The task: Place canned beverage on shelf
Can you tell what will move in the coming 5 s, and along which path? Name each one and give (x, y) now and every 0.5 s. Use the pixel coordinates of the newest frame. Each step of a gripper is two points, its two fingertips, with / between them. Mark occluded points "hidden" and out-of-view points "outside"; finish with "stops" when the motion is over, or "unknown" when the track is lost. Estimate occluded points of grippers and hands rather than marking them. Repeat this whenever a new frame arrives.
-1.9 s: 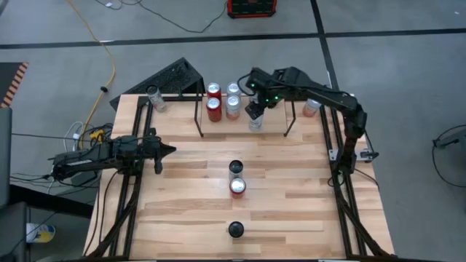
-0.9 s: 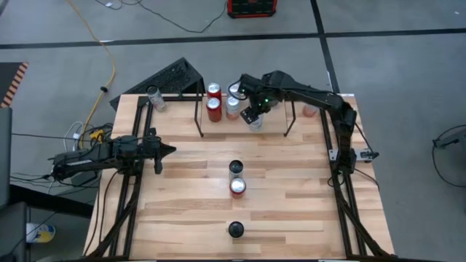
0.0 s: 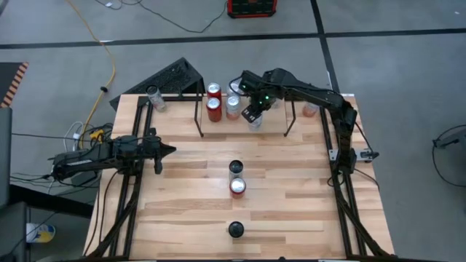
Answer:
white can with black lid: (256, 116) (259, 110) (256, 108) (255, 108) stops
robot's right gripper: (254, 113)/(262, 106) (257, 105)/(264, 97) (255, 105)/(262, 97) (254, 104)/(261, 97) stops

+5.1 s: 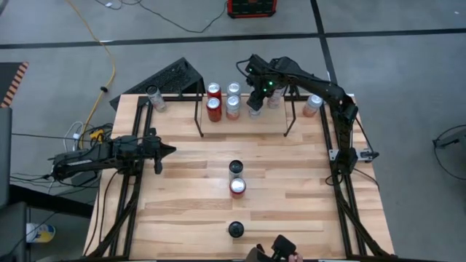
robot's right gripper: (253, 105)/(263, 93) (253, 98)/(264, 86) (258, 117)/(263, 103) (282, 127)/(286, 110) (260, 160)/(261, 143) (243, 214)/(237, 196) (235, 225)/(233, 205) (251, 185)/(252, 164) (242, 164)/(246, 146) (231, 165)/(237, 150) (228, 174)/(234, 159)

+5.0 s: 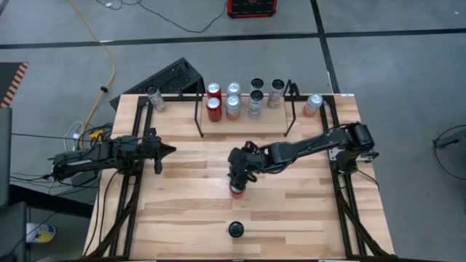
white can with black lid: (236, 172) hidden hidden hidden (272, 168) (273, 156) (275, 130) (276, 117) stops
robot's right gripper: (228, 174)/(234, 159) (231, 171)/(237, 160) (242, 165)/(247, 156) (261, 159)/(265, 149) (277, 166)/(275, 155) (275, 153)/(275, 142) (273, 127)/(274, 116) (270, 113)/(271, 104) (265, 111)/(267, 102) (265, 113)/(268, 104) (266, 114)/(270, 105)

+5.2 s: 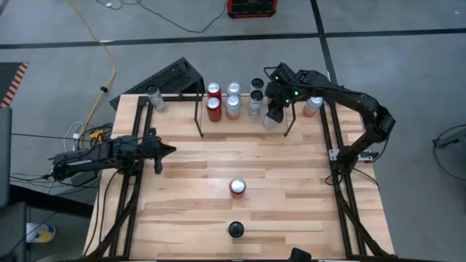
robot's right gripper: (266, 114)/(271, 103) (266, 110)/(271, 98) (263, 95)/(274, 89) (264, 102)/(279, 99) (269, 103)/(285, 101) (265, 109)/(280, 105) (267, 111)/(281, 108) (273, 110)/(282, 106) (268, 115)/(271, 106) stops

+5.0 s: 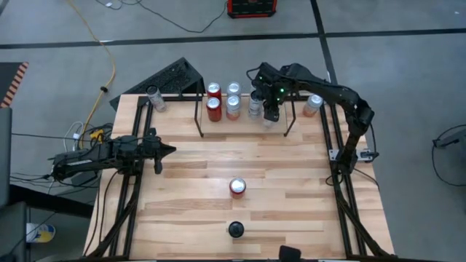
robot's right gripper: (266, 114)/(269, 103) (267, 116)/(270, 105) (269, 114)/(272, 103) (268, 114)/(270, 103) (265, 113)/(268, 102) (271, 114)/(272, 103) (274, 111)/(275, 100) (271, 119)/(270, 108) (274, 119)/(274, 107) (274, 117)/(273, 103) (268, 107)/(270, 92)

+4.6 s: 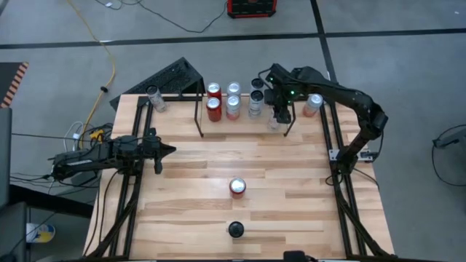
white can with black lid: (275, 117) (275, 116) (275, 116) (275, 116) (275, 116) (275, 116) (277, 114) (276, 109) (274, 107) stops
robot's right gripper: (274, 117)/(273, 103) (266, 102)/(272, 90) (275, 107)/(288, 100) (273, 111)/(286, 104) (274, 116)/(286, 109) (274, 115)/(283, 109) (280, 112)/(283, 102) (278, 107)/(279, 98) (276, 106)/(277, 96) stops

